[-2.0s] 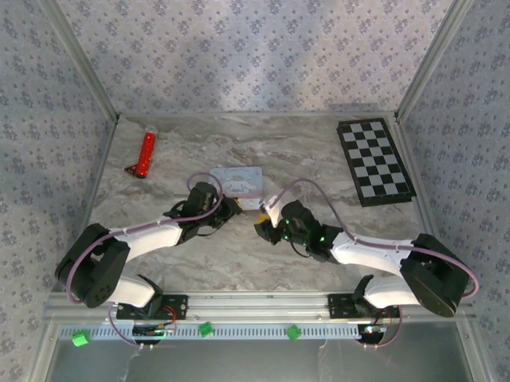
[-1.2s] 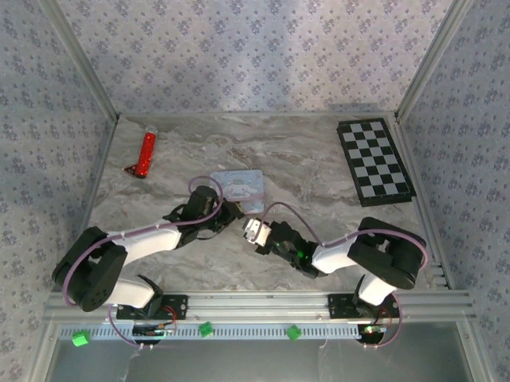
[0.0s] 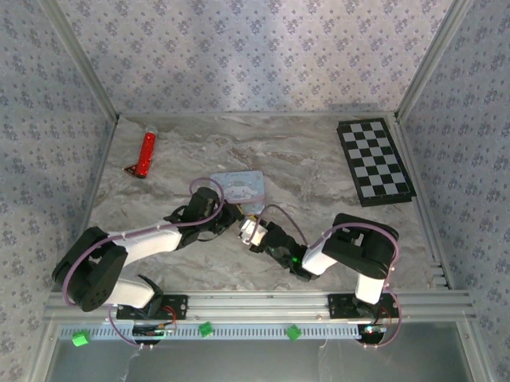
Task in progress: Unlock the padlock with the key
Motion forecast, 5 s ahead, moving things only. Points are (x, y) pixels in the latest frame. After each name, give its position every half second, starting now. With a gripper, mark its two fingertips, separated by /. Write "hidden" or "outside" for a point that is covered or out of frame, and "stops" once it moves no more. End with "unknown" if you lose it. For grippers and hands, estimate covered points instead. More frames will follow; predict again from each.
small silver key: (245, 220) hidden hidden hidden (251, 223) (248, 224) (242, 226) (236, 228) stops
robot's left gripper: (239, 215)/(241, 213) (240, 214)/(241, 213) (240, 214)/(241, 212) (241, 213)/(242, 212) (244, 215)/(246, 214) (241, 218)/(242, 216) (236, 214)/(238, 213) (236, 218)/(238, 217) (230, 219)/(242, 218) (206, 200)/(225, 197) (194, 200)/(213, 194)
robot's right gripper: (245, 224)/(249, 219) (246, 223)/(249, 220) (247, 222)/(248, 220) (247, 222)/(248, 222) (251, 225)/(251, 225) (253, 225)/(261, 221) (256, 228)/(265, 221) (259, 220)/(268, 214) (268, 216)/(276, 211) (259, 216)/(268, 213) (235, 220)/(246, 217)

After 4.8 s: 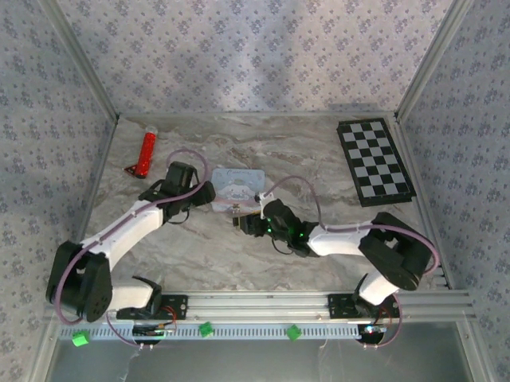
light blue cartoon tin box: (237, 190) (237, 190) (237, 190) (237, 190) (238, 189) (239, 188) (239, 188) (242, 186) (246, 184) (247, 182) (248, 180)
small black padlock: (236, 219) (235, 216) hidden hidden (238, 213) (240, 213) (242, 213) (248, 212) (258, 210) (262, 206) (266, 202)
small silver key: (237, 228) hidden hidden hidden hidden hidden hidden hidden hidden hidden (263, 215)
robot's left gripper: (190, 197)/(210, 191) (199, 201)/(217, 195) (210, 204)/(228, 199) (208, 204)/(226, 198) (200, 201)/(218, 195) (200, 201)/(218, 195) (203, 202)/(220, 196) (214, 204)/(230, 198) (225, 207)/(242, 201) (223, 197)/(241, 191) (227, 195)/(244, 189)
robot's right gripper: (242, 218)/(253, 215) (231, 222)/(242, 219) (235, 222)/(245, 219) (241, 222)/(255, 217) (238, 216)/(252, 210) (240, 217)/(248, 214) (244, 219)/(250, 217) (252, 217)/(254, 217) (266, 213)/(267, 213) (262, 209)/(264, 209) (263, 204)/(264, 205)

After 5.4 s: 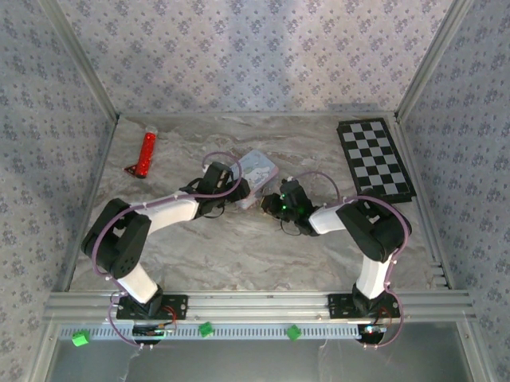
small black padlock: (266, 201) (266, 194) (274, 197) (283, 200) (289, 204) (290, 215) (291, 225) stops
small silver key: (264, 213) (268, 206) hidden hidden hidden hidden (290, 237) stops
robot's left gripper: (228, 195)/(245, 188) (229, 195)/(246, 188) (228, 196)/(246, 189) (208, 199)/(229, 194) (168, 211)/(192, 206) (160, 220)/(186, 216) (160, 221)/(187, 216) (160, 221)/(187, 217) (159, 221)/(186, 216) (156, 223)/(183, 217) (139, 200)/(168, 189)
robot's right gripper: (264, 202)/(265, 203) (264, 195)/(265, 196) (270, 193)/(271, 194) (281, 200)/(282, 201) (289, 214)/(291, 214) (290, 225)/(292, 225) (288, 233)/(290, 233) (288, 232)/(290, 233) (291, 231)/(297, 233) (299, 220)/(309, 221) (329, 181)/(342, 183)

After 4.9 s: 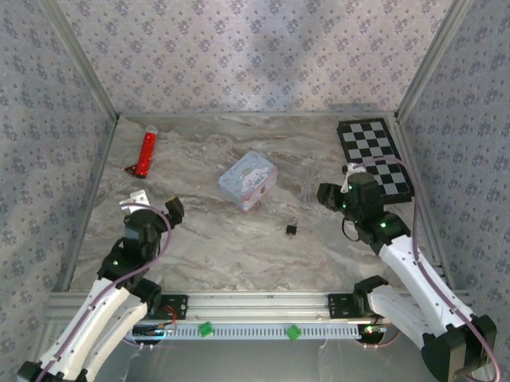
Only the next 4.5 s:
robot's left gripper: (145, 209)/(173, 199) (134, 192)/(165, 184) (130, 197)/(159, 192) (143, 190)/(172, 188) (142, 182)/(169, 179) stops
robot's right gripper: (322, 187)/(334, 189) (346, 179)/(368, 182) (352, 190)/(374, 194) (351, 188)/(373, 192) (348, 190)/(370, 192) (339, 182)/(364, 182) (341, 181)/(368, 182) stops

